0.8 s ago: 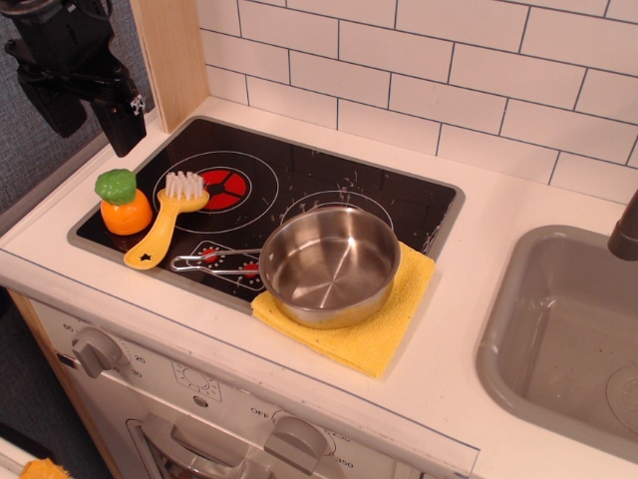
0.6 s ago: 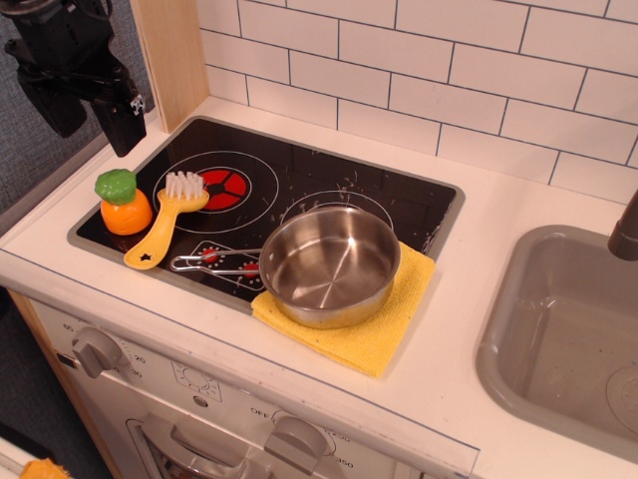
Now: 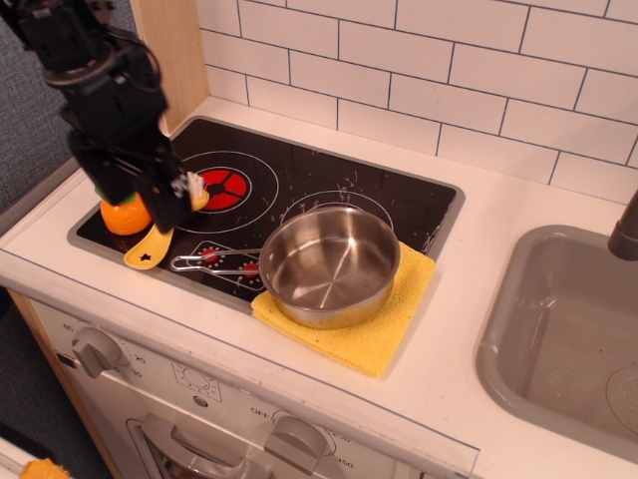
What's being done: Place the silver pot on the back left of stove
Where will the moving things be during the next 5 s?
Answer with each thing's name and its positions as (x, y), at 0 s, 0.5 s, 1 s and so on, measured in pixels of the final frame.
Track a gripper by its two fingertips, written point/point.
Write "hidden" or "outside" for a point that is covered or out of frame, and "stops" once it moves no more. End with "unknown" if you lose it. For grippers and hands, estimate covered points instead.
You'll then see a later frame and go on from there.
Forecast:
silver pot: (323, 266) (321, 266) (313, 266) (304, 266) (296, 266) (286, 188) (278, 91) (278, 102) (262, 124) (254, 130) (254, 130)
black robot gripper: (117, 202)/(167, 229) (211, 271)/(249, 308) (249, 289)/(286, 318) (287, 307)/(322, 327) (325, 324)/(358, 336) (301, 222)/(327, 232) (278, 112)/(294, 122) (279, 121)/(291, 131) (262, 146)/(274, 157) (226, 130)/(253, 146) (185, 117)/(231, 138)

